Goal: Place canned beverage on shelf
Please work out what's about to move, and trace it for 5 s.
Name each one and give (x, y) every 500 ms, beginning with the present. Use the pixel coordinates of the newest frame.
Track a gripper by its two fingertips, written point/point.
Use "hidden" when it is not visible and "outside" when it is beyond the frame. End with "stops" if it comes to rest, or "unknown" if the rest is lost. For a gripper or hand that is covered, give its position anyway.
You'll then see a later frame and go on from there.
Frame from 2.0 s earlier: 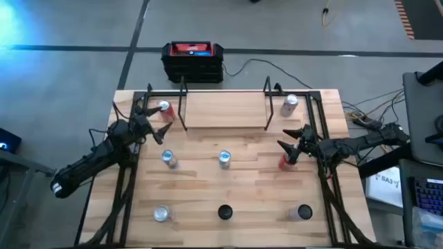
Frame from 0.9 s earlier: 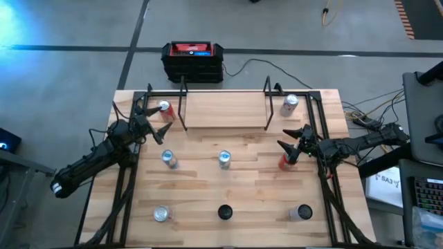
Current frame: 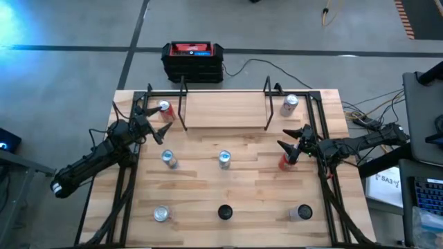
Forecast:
robot's right gripper: (276, 143)/(282, 132) (276, 143)/(282, 132) (276, 143)/(282, 132) (276, 143)/(282, 132) (279, 136)/(283, 126) (290, 118)/(300, 112) (295, 111)/(308, 109) (290, 113)/(304, 109) (285, 102)/(298, 101) (285, 103)/(298, 102) (281, 102)/(294, 101)

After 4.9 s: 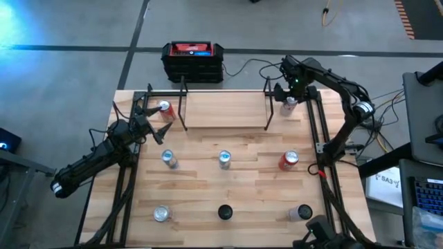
silver soda can: (289, 105) (284, 103) (284, 103) (284, 103) (286, 103) (290, 105) (292, 112) (283, 129) (265, 135) (255, 127) (254, 115)
robot's right gripper: (283, 103)/(295, 102) (280, 99)/(291, 97) (277, 99)/(291, 96) (277, 99)/(292, 96) (279, 100)/(290, 97) (282, 101)/(293, 100) (287, 108)/(299, 107) (280, 129)/(292, 126) (258, 139)/(269, 134) (246, 129)/(257, 122) (247, 113)/(258, 107)

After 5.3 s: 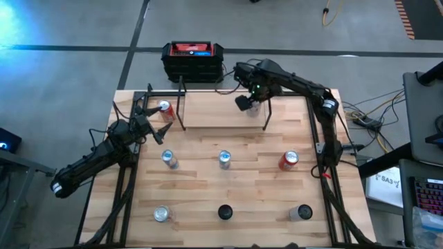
silver soda can: (254, 107) (251, 101) (251, 97) (251, 98) (250, 98) (249, 99) (248, 98) (249, 100) (251, 100) (250, 99) (248, 98)
robot's right gripper: (248, 107)/(259, 101) (245, 100)/(257, 95) (246, 96)/(257, 91) (245, 99)/(255, 93) (244, 98)/(255, 91) (242, 98)/(254, 91) (241, 97)/(253, 90) (244, 98)/(255, 93) (244, 95)/(257, 93) (243, 94)/(256, 95) (241, 92)/(254, 94)

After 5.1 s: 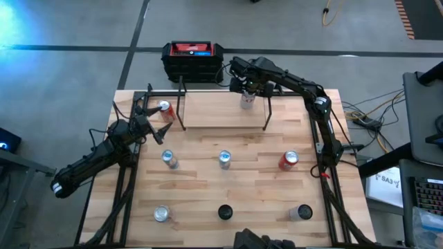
robot's right gripper: (241, 92)/(255, 94) (239, 95)/(254, 97) (237, 102)/(253, 102) (238, 106)/(254, 108) (237, 116)/(253, 117) (253, 140)/(271, 138) (273, 149)/(291, 151) (279, 153)/(297, 155) (279, 158)/(296, 159) stops

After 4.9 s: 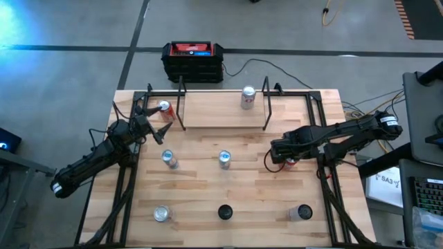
robot's right gripper: (280, 161)/(295, 158) (281, 157)/(294, 161) (279, 155)/(293, 162) (277, 157)/(295, 163) (275, 158)/(293, 162) (273, 157)/(290, 162) (274, 155)/(292, 160) (275, 156)/(288, 160) (265, 155)/(279, 157) (247, 145)/(261, 142) (230, 126)/(242, 122)

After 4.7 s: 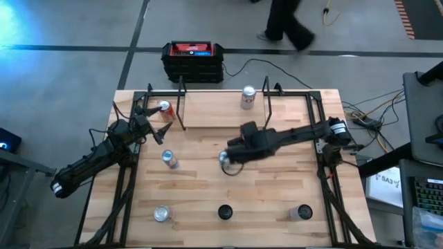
robot's right gripper: (240, 138)/(253, 134) (226, 119)/(238, 114) (223, 113)/(235, 106) (222, 109)/(233, 102) (222, 109)/(233, 101) (221, 109)/(232, 100) (222, 110)/(235, 102) (223, 115)/(237, 107) (223, 110)/(238, 105) (222, 107)/(237, 103) (222, 105)/(237, 101)

